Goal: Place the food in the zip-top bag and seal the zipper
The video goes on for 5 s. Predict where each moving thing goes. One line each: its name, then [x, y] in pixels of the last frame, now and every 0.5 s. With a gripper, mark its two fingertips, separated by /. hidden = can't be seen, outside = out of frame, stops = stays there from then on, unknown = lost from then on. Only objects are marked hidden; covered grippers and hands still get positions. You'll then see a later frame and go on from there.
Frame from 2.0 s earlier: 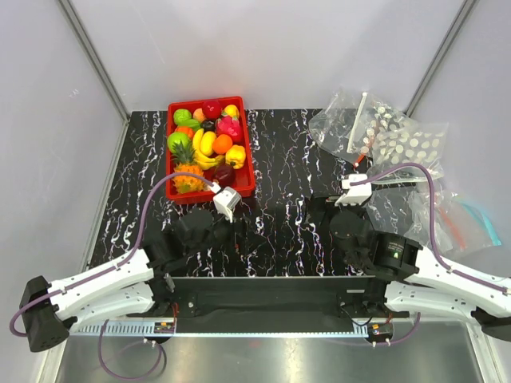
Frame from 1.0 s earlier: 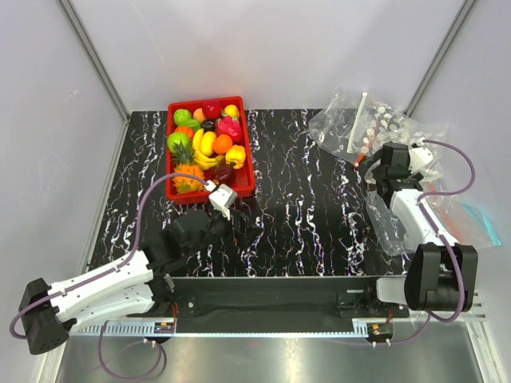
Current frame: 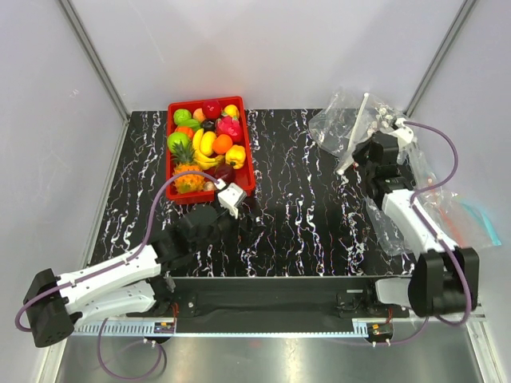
clear polka-dot zip-top bag: [380, 148] [328, 173] [299, 197] [287, 207] [287, 207] [287, 206] [289, 204] [290, 207] [288, 207] [285, 207] [293, 219]
robot's left gripper: [244, 209]/[265, 225] [249, 206]/[269, 225] [250, 214]/[270, 230] [222, 207]/[241, 207] [233, 221]/[248, 222] [239, 223]/[252, 223] [245, 223]/[256, 223] [248, 219]/[260, 219] [254, 216]/[256, 216] [254, 216]/[254, 216] [262, 221]/[262, 221]
robot's right gripper: [360, 146]/[362, 147] [306, 177]/[317, 178] [293, 192]/[304, 191] [270, 209]/[279, 208] [262, 230]/[272, 226] [271, 237]/[274, 236] [275, 232]/[275, 232] [273, 234]/[273, 234] [270, 237]/[270, 237] [289, 227]/[289, 227] [278, 226]/[290, 221]

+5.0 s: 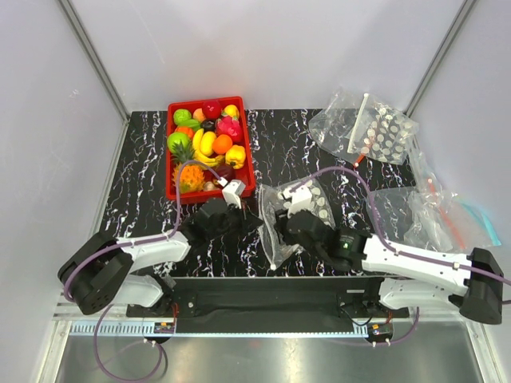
clear polka-dot zip-top bag: [294, 219] [292, 212] [290, 210] [292, 207] [307, 193] [294, 195] [299, 200] [310, 201] [299, 209] [297, 209] [295, 208]
toy pineapple: [187, 170] [187, 170] [187, 170] [187, 170] [187, 170] [187, 170] [187, 170] [187, 170] [187, 170] [194, 173] [205, 178]
robot's left gripper: [262, 221]/[262, 221] [261, 216]/[261, 216] [260, 216]/[260, 216] [258, 216]/[258, 216] [258, 202]/[269, 204] [214, 169]/[237, 165] [167, 156]/[191, 146] [168, 157]/[191, 149] [185, 161]/[193, 158] [177, 147]/[185, 145] [202, 161]/[207, 158]
robot's right gripper: [275, 225]/[288, 220] [260, 235]/[277, 226] [276, 222]/[280, 220] [282, 208]/[282, 208] [304, 191]/[304, 191] [307, 193]/[307, 193] [305, 200]/[305, 200] [313, 189]/[313, 189] [292, 201]/[292, 201] [288, 201]/[288, 201] [286, 201]/[286, 201]

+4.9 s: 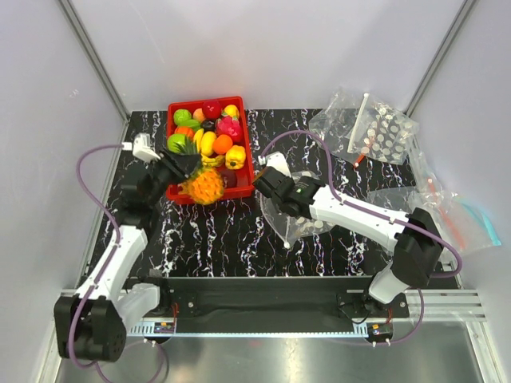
clear polka-dot zip-top bag: [295, 208] [292, 208] [291, 210] [289, 212] [287, 216] [289, 218] [291, 218] [293, 215] [292, 210] [295, 214] [295, 214]
toy pineapple: [200, 176] [235, 193] [242, 197] [249, 201] [255, 206] [262, 212] [271, 217] [278, 215] [287, 210] [299, 215] [299, 215]
robot's left gripper: [195, 157]/[200, 155] [228, 172]/[231, 170] [239, 177]/[243, 174] [246, 183]/[251, 181] [249, 186]/[255, 185] [257, 193]/[263, 192] [268, 198]/[275, 198] [260, 193]/[282, 194] [267, 185]/[290, 189] [234, 174]/[258, 176] [242, 201]/[259, 204]
robot's right gripper: [287, 201]/[287, 201] [283, 200]/[283, 200] [280, 204]/[280, 204] [278, 201]/[278, 201] [273, 202]/[273, 202] [278, 203]/[278, 203] [282, 199]/[282, 199] [283, 197]/[283, 197] [294, 192]/[294, 192] [300, 193]/[300, 193] [301, 193]/[301, 193]

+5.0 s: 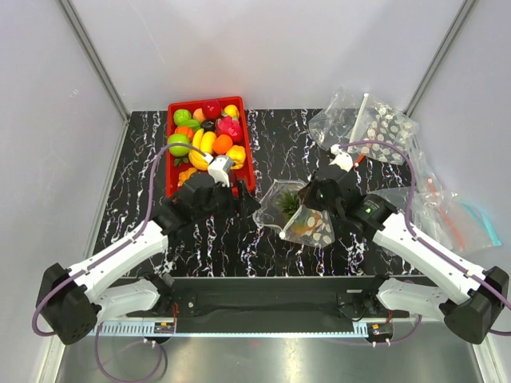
clear polka-dot zip-top bag: [295, 214] [296, 213] [291, 205] [303, 208] [306, 211] stops
toy pineapple: [299, 215] [299, 215] [294, 215] [311, 219] [312, 223] stops
dark red apple: hidden hidden hidden hidden hidden [226, 179] [226, 178] [225, 175] [243, 173] [278, 194] [293, 198]
robot's left gripper: [242, 201]/[259, 204] [257, 216]/[262, 216] [277, 186]/[277, 186] [272, 195]/[274, 196] [238, 179]/[263, 184] [198, 162]/[224, 159] [212, 169]/[236, 168] [217, 173]/[235, 172] [235, 163]/[254, 165] [273, 181]/[291, 189] [288, 172]/[308, 180]
robot's right gripper: [301, 193]/[301, 193] [301, 193]/[301, 193] [307, 197]/[307, 197] [313, 190]/[313, 190] [315, 196]/[315, 196] [314, 196]/[314, 196] [311, 195]/[311, 195] [310, 195]/[310, 195] [309, 195]/[309, 195] [310, 197]/[310, 197] [315, 195]/[315, 195]

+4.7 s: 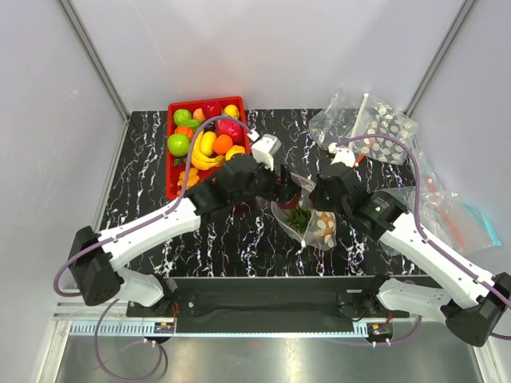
clear polka-dot zip-top bag: [304, 212] [306, 215] [307, 215] [306, 215] [305, 215] [304, 215] [304, 215] [304, 215] [306, 216] [312, 218] [319, 219]
toy pineapple: [311, 223] [314, 224] [315, 224] [315, 224] [314, 224] [314, 224] [314, 224] [314, 224] [314, 225] [318, 226] [324, 227]
dark red apple: [289, 197] [297, 199] [301, 201] [300, 201] [298, 201] [295, 201] [295, 201] [295, 201] [297, 201] [303, 202] [313, 203]
yellow bell pepper: [236, 156] [236, 156] [236, 156] [236, 156] [236, 157] [236, 159] [234, 159] [245, 161] [281, 183] [302, 216] [305, 223]
robot's left gripper: [281, 179]/[300, 187] [289, 173]/[312, 183] [287, 172]/[310, 184] [226, 156]/[253, 158] [212, 155]/[236, 155] [226, 156]/[245, 156] [227, 162]/[245, 162] [225, 155]/[244, 155] [274, 187]/[291, 198] [286, 218]/[303, 230] [291, 226]/[310, 244]

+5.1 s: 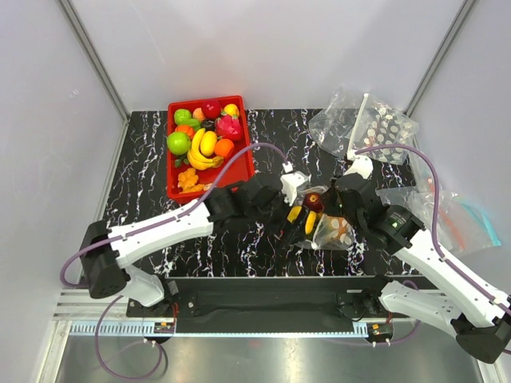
clear polka-dot zip-top bag: [319, 219] [314, 220] [314, 220] [289, 209] [280, 208] [281, 211] [281, 210] [281, 210] [286, 212] stops
toy pineapple: [324, 227] [323, 228] [323, 228] [292, 223] [280, 224] [282, 227] [281, 227] [282, 227] [287, 230] stops
yellow bell pepper: [303, 219] [307, 207] [307, 207] [280, 198] [272, 196] [275, 198] [274, 198] [275, 196] [284, 196] [290, 196] [291, 195]
robot's left gripper: [285, 219]/[305, 237] [256, 197]/[277, 208] [274, 217]/[283, 222] [278, 198]/[278, 198] [282, 189]/[282, 189] [282, 185]/[282, 185] [283, 184]/[283, 184] [255, 177]/[275, 185] [255, 221]/[270, 240] [259, 227]/[275, 247] [274, 228]/[277, 233]
robot's right gripper: [323, 196]/[323, 196] [324, 196]/[324, 196] [323, 197]/[323, 197] [309, 199]/[309, 199] [289, 202]/[292, 202] [274, 213]/[296, 211] [274, 209]/[285, 208] [286, 205]/[286, 205] [290, 203]/[290, 203] stops

